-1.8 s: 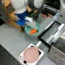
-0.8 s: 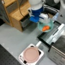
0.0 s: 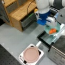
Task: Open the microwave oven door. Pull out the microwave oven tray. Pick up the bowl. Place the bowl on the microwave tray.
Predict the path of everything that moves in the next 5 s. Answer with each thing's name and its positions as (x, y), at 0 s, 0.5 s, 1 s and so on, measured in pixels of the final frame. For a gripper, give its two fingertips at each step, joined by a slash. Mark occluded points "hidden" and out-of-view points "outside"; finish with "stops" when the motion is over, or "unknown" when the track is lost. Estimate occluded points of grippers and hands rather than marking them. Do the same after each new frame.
mint green bowl: (52, 28) (55, 30) (57, 32) (60, 33) (60, 33) stops
orange toy carrot: (53, 31) (55, 33) (57, 34) (60, 36) stops
gripper: (47, 26)/(48, 26) (52, 28)/(52, 28) (55, 30)/(55, 30) (55, 30)/(55, 31) (53, 30)/(56, 32) (53, 25)/(59, 29) (50, 22)/(57, 25) (46, 25)/(52, 28) (42, 27)/(49, 29) (40, 28)/(47, 30) (38, 30)/(45, 33)

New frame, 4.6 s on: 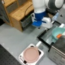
mint green bowl: (60, 34) (60, 34) (60, 34) (60, 34) (60, 34) (60, 34) (60, 34) (60, 34) (60, 34) (60, 34) (61, 34)
black-framed glass oven door: (52, 34) (52, 34) (52, 34) (52, 34) (52, 34) (52, 34) (52, 34) (52, 33) (52, 33) (53, 32) (54, 31)
silver oven tray: (58, 36) (58, 36) (58, 36) (58, 36) (58, 36) (58, 36) (58, 36) (58, 36) (58, 36) (59, 36) (60, 37)
gripper: (40, 28)/(46, 31) (38, 31)/(45, 33) (37, 32)/(44, 34) (37, 34)/(44, 35) (37, 36)/(44, 37) (37, 38)/(43, 39) (38, 39)/(44, 40) (40, 39)/(46, 40) (41, 37)/(47, 37) (42, 36)/(48, 37) (43, 36)/(48, 37)

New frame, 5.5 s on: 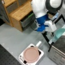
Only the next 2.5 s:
black-framed glass oven door: (55, 30) (59, 31) (61, 33) (61, 34) stops
gripper: (46, 35)/(52, 36) (51, 34)/(58, 36) (56, 27)/(63, 29) (53, 20)/(60, 21) (48, 15)/(56, 17) (44, 14)/(51, 17)

